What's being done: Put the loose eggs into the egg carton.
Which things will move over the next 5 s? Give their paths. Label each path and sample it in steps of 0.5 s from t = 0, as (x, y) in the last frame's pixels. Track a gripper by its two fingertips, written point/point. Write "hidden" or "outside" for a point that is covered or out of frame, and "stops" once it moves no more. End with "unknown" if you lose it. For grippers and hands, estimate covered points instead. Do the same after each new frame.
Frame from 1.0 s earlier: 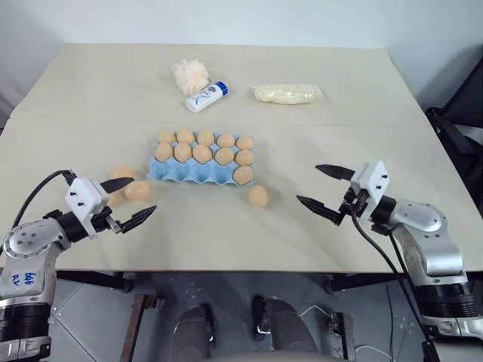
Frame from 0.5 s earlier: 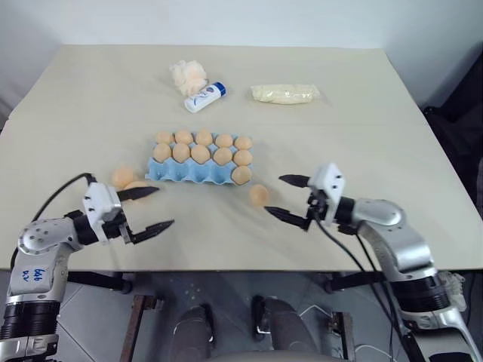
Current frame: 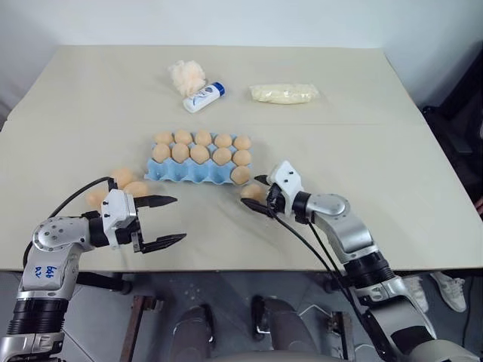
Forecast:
brown egg: (253, 195) (242, 183) (219, 167) (218, 172) stops
brown egg: (98, 199) (98, 199) (99, 199) (101, 199) (103, 198) (112, 193) (139, 177) (180, 167) (189, 169) (198, 171) (198, 171)
left gripper: (178, 199)/(187, 235) (168, 201)/(181, 232) (152, 199)/(171, 226) (126, 196)/(152, 218) (82, 189)/(117, 201) (84, 172)/(118, 181) (128, 160)/(152, 170) (183, 155)/(197, 166) (128, 173)/(151, 187) (72, 192)/(106, 208) (93, 193)/(122, 206)
right gripper: (254, 178)/(240, 199) (236, 172)/(227, 187) (215, 151)/(205, 173) (229, 154)/(217, 186) (251, 170)/(243, 207) (260, 174)/(253, 212) (264, 170)/(255, 207) (279, 164)/(266, 199) (278, 168)/(266, 203) (278, 171)/(265, 207) (271, 171)/(259, 209)

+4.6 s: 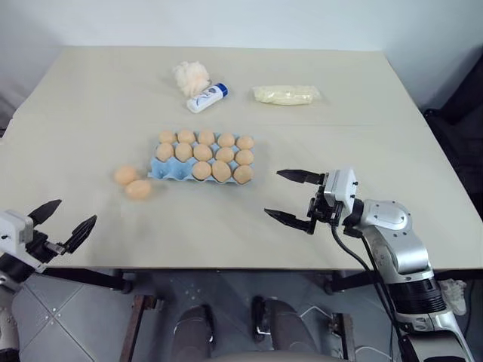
brown egg: (136, 191) (136, 192) (137, 192) (158, 179) (175, 170) stops
brown egg: (124, 176) (121, 175) (118, 174) (118, 167) (115, 173) (115, 173) (115, 173) (113, 172) (118, 172) (134, 171) (151, 170)
left gripper: (62, 200)/(97, 215) (100, 191)/(128, 204) (139, 182)/(159, 192) (161, 167)/(176, 178) (182, 150)/(201, 166) (114, 182)/(144, 193) (73, 182)/(109, 188) (91, 154)/(123, 159) (110, 159)/(136, 166) (117, 153)/(144, 165) (124, 147)/(152, 165)
right gripper: (276, 172)/(263, 210) (270, 171)/(258, 209) (264, 170)/(253, 208) (265, 176)/(253, 213) (266, 174)/(253, 211) (265, 177)/(252, 214) (262, 178)/(250, 215) (261, 178)/(250, 214) (263, 178)/(251, 214) stops

